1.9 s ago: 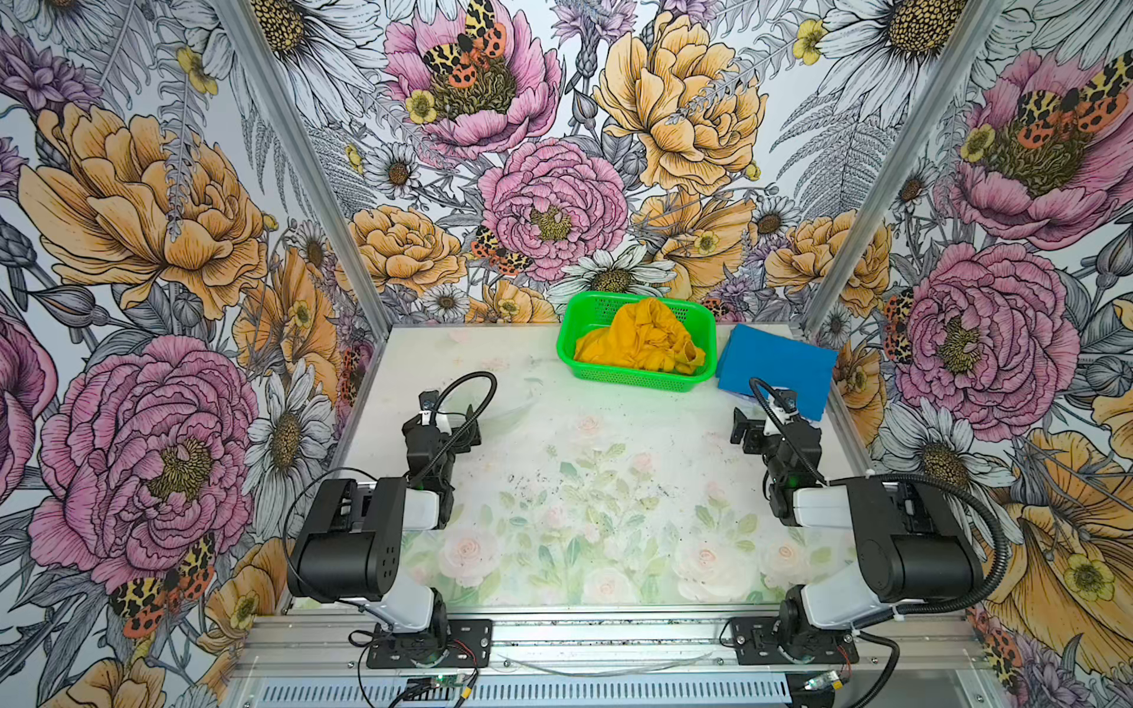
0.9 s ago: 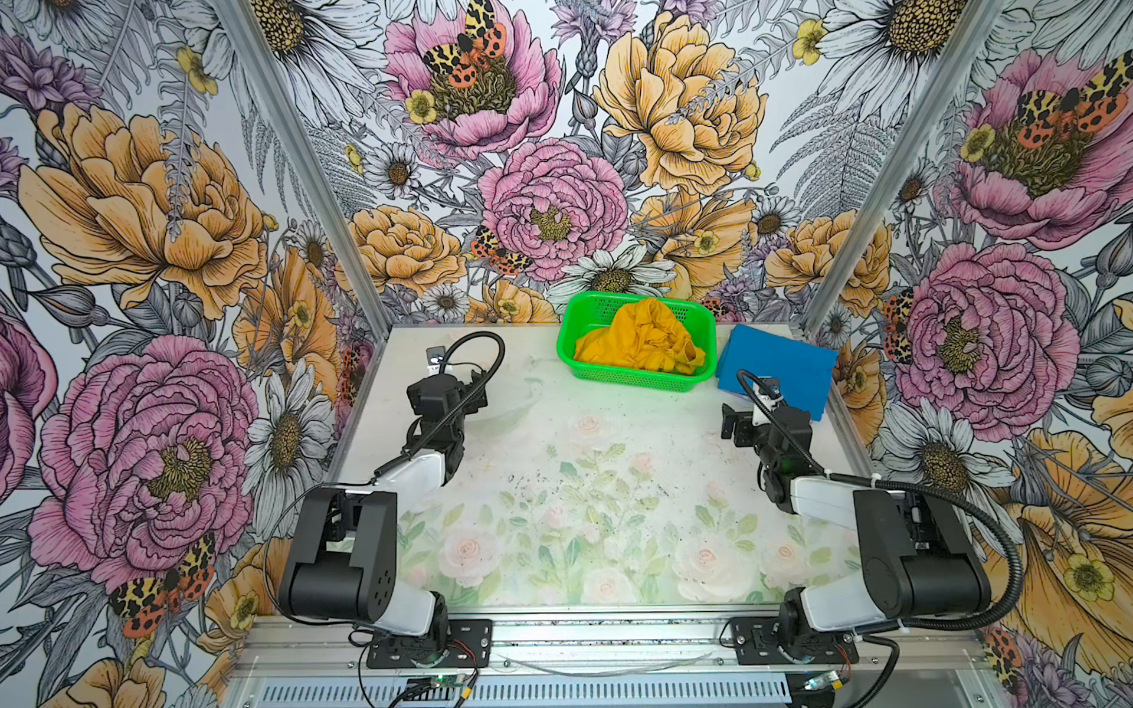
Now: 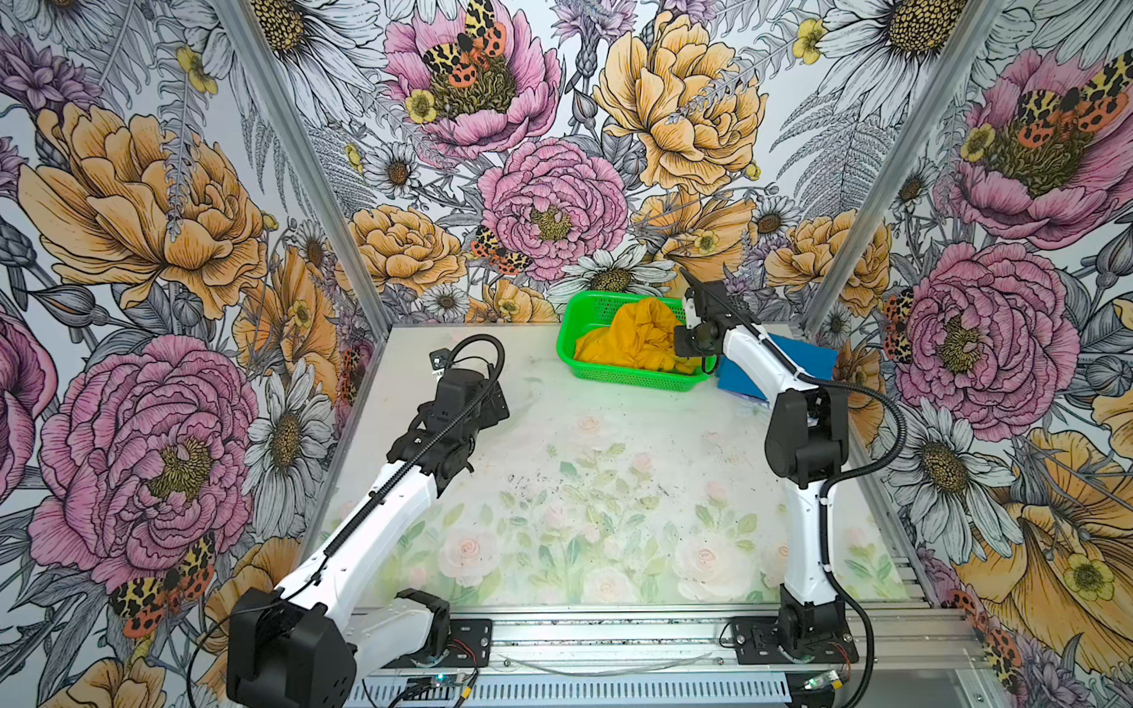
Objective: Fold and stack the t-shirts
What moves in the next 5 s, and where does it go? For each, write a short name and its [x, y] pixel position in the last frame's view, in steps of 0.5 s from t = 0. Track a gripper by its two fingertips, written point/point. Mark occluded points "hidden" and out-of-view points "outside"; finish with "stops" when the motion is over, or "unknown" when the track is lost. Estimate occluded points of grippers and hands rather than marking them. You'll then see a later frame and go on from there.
yellow t-shirt: [641, 340] [627, 333] [637, 319] [631, 355] [591, 412] [568, 447] [586, 453] stops
left gripper: [490, 395]/[506, 412] [489, 405]/[501, 423] [465, 385]/[480, 403] [434, 376]/[453, 392] [422, 373]/[443, 387] [467, 404]/[483, 419] [559, 466]/[564, 488] [549, 453]/[554, 476] [511, 418]/[520, 439] [493, 385]/[502, 403] [490, 381]/[499, 398]
right gripper: [678, 331]/[678, 350] [660, 283]/[660, 290] [670, 201]/[670, 208] [617, 181]/[617, 188] [648, 247]/[646, 254] [710, 339]/[706, 349] [722, 408]/[719, 427] [708, 412]/[706, 436] [716, 415]/[711, 436] [712, 412]/[709, 432] [705, 412]/[706, 432]

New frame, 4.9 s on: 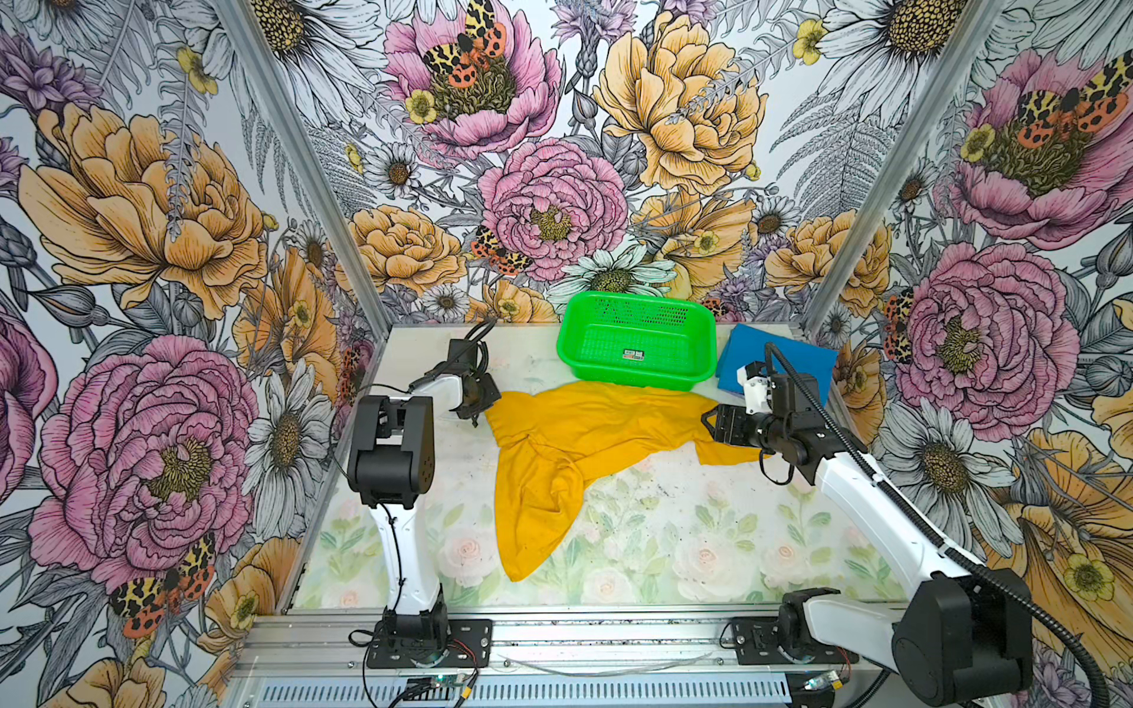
yellow t-shirt: [586, 453] [586, 453] [586, 453] [586, 453] [586, 453] [593, 442] [591, 437] [583, 417] [554, 462] [565, 474] [565, 474]
left gripper: [490, 384]/[499, 400] [489, 374]/[499, 392] [479, 382]/[489, 396] [490, 394]/[502, 398] [497, 393]/[506, 395] [509, 345]/[513, 350] [485, 334]/[488, 340] [433, 315]/[435, 322] [406, 364]/[408, 371] [411, 395]/[413, 402] [413, 402]/[415, 409]
right gripper: [706, 412]/[706, 432] [701, 411]/[705, 432] [691, 416]/[700, 438] [682, 419]/[694, 442] [622, 467]/[641, 485] [568, 501]/[578, 517] [598, 480]/[599, 489] [668, 382]/[667, 389] [629, 470]/[631, 480] [636, 458]/[640, 472] [612, 469]/[615, 480]

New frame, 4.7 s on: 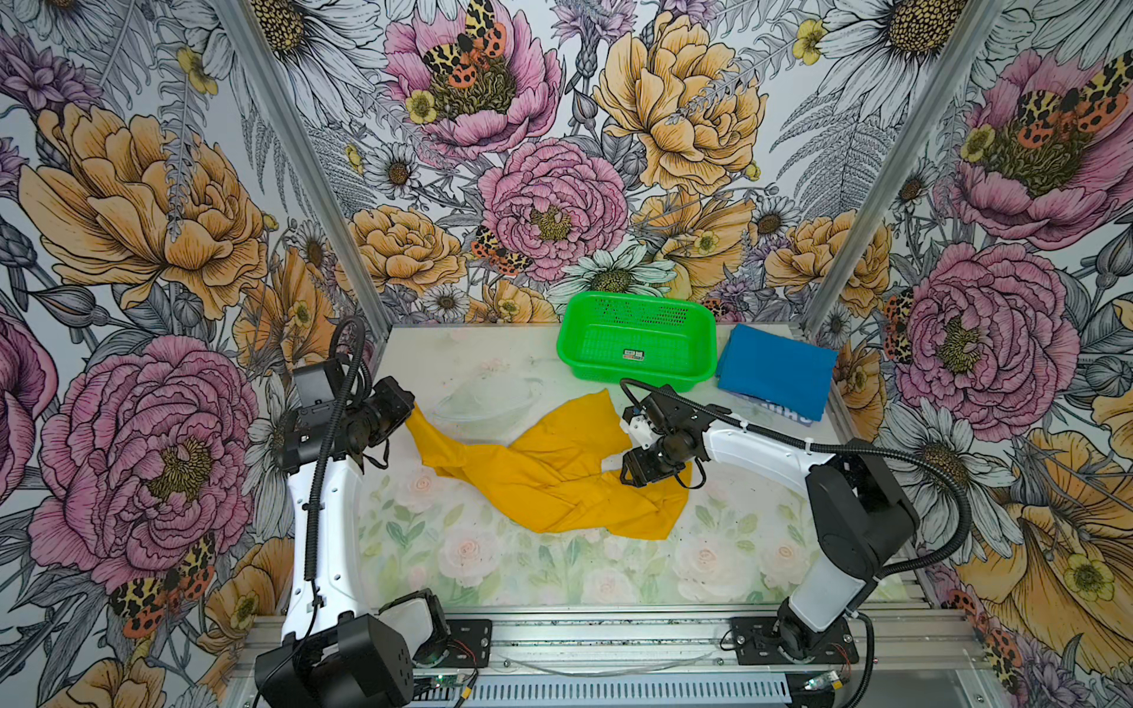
yellow t-shirt: [565, 474] [565, 474] [572, 462] [610, 385] [591, 351] [581, 388] [605, 463] [615, 528] [591, 515] [602, 506] [609, 504]
left gripper: [413, 400]/[414, 407] [414, 404]/[416, 411] [411, 395]/[413, 402] [393, 291]/[396, 298] [347, 224]/[351, 231] [310, 198]/[319, 207] [280, 211]/[296, 220] [268, 287]/[285, 294] [466, 322]/[469, 329] [494, 365]/[499, 370] [499, 365]/[505, 370]
right gripper: [621, 467]/[625, 483] [604, 471]/[607, 478] [655, 405]/[655, 412] [751, 294]/[750, 301] [808, 252]/[805, 259] [890, 268]/[882, 276] [1014, 304]/[998, 314] [1026, 348]/[1010, 357] [751, 347]/[747, 354] [733, 393]/[729, 398] [742, 393]/[738, 398]

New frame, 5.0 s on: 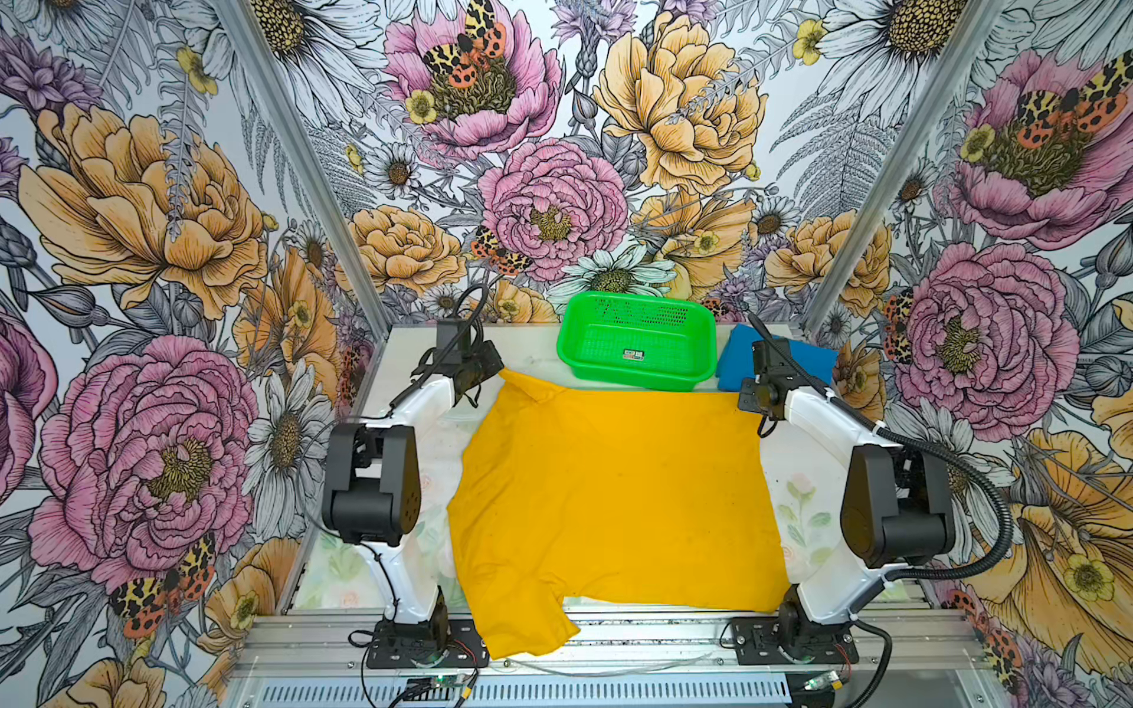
left gripper: [499, 365]/[505, 370] [509, 365]/[515, 370] [504, 358]/[508, 364] [492, 368]/[496, 373] [485, 411]/[490, 416] [483, 464]/[487, 469] [480, 471]/[483, 476] [485, 442]/[494, 454] [489, 413]/[504, 431] [492, 404]/[509, 424] [495, 405]/[513, 424]
right gripper: [742, 393]/[738, 398] [744, 407]/[741, 412] [736, 394]/[733, 401] [727, 393]/[726, 400] [736, 423]/[735, 430] [738, 439]/[736, 446] [742, 444]/[738, 451] [722, 427]/[715, 439] [701, 409]/[692, 427] [685, 429]/[677, 452] [694, 447]/[687, 470]

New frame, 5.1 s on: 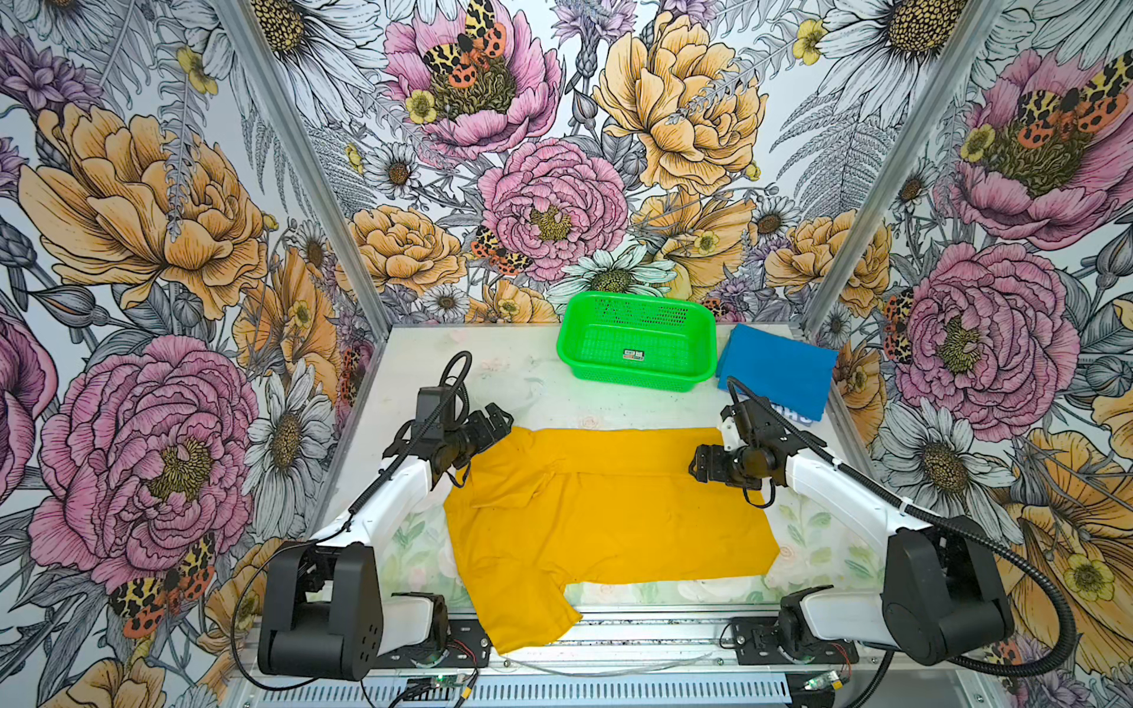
yellow t-shirt: [597, 517] [597, 517] [597, 517] [604, 513] [604, 513] [598, 485] [593, 466] stops
left gripper: [496, 405]/[513, 425] [481, 414]/[497, 434] [470, 410]/[484, 428] [475, 412]/[480, 419] [483, 416]/[489, 421] [476, 393]/[482, 398] [480, 363]/[490, 381] [528, 446]/[536, 469] [513, 579]/[526, 588] [510, 577]/[517, 581] [504, 539]/[510, 542]
right gripper: [697, 450]/[690, 473] [718, 422]/[709, 442] [733, 411]/[725, 427] [742, 416]/[736, 421] [742, 416]/[736, 421] [740, 396]/[735, 402] [733, 368]/[722, 388] [754, 382]/[742, 405] [747, 411]/[736, 435] [745, 430]/[734, 455] [749, 470]/[739, 491]

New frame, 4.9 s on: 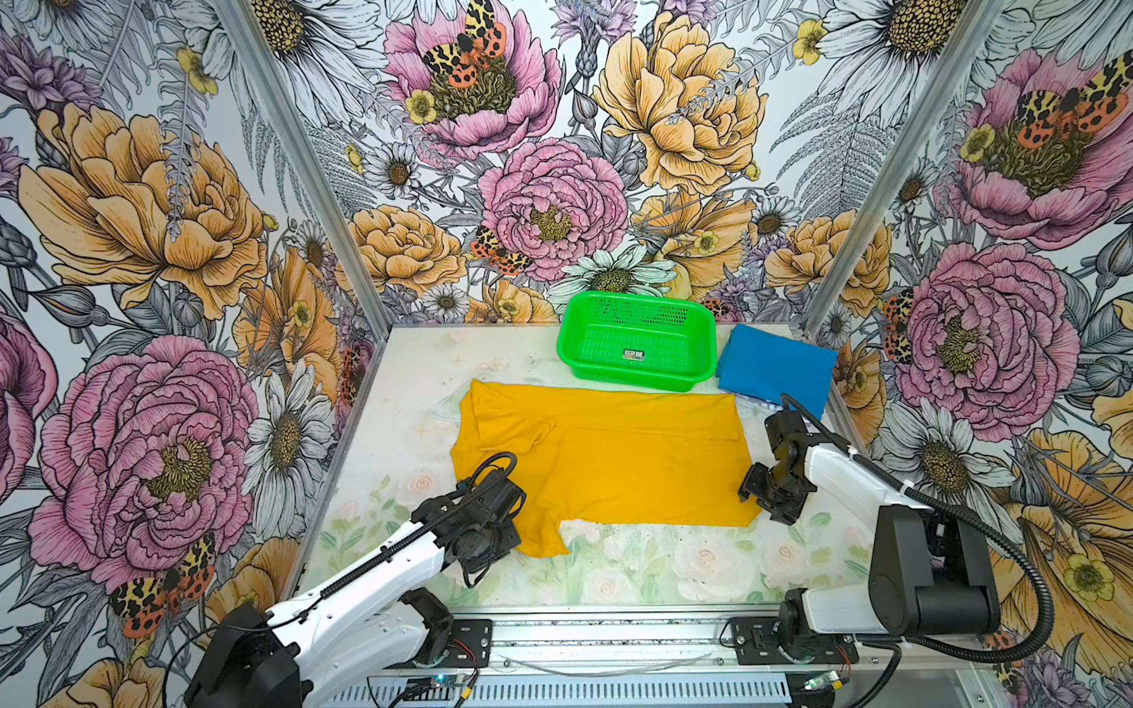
yellow t-shirt: [597, 462] [598, 461] [598, 460] [597, 459] [595, 458] [593, 457] [593, 457] [593, 457] [598, 453] [602, 437] [602, 435]
left gripper: [505, 543]/[512, 547] [500, 520]/[506, 523] [496, 501]/[501, 504] [495, 499]/[501, 503] [494, 496]/[500, 500] [494, 494]/[499, 497] [492, 490]/[498, 494] [492, 490]/[498, 494] [492, 474]/[498, 480] [489, 428]/[492, 434] [494, 402]/[497, 407]
right gripper: [751, 473]/[740, 496] [743, 460]/[736, 475] [735, 460]/[730, 472] [733, 476]/[727, 489] [726, 464]/[722, 473] [717, 451]/[713, 457] [712, 439]/[708, 446] [708, 437]/[705, 442] [733, 442]/[729, 448] [749, 435]/[745, 441] [747, 432]/[743, 437]

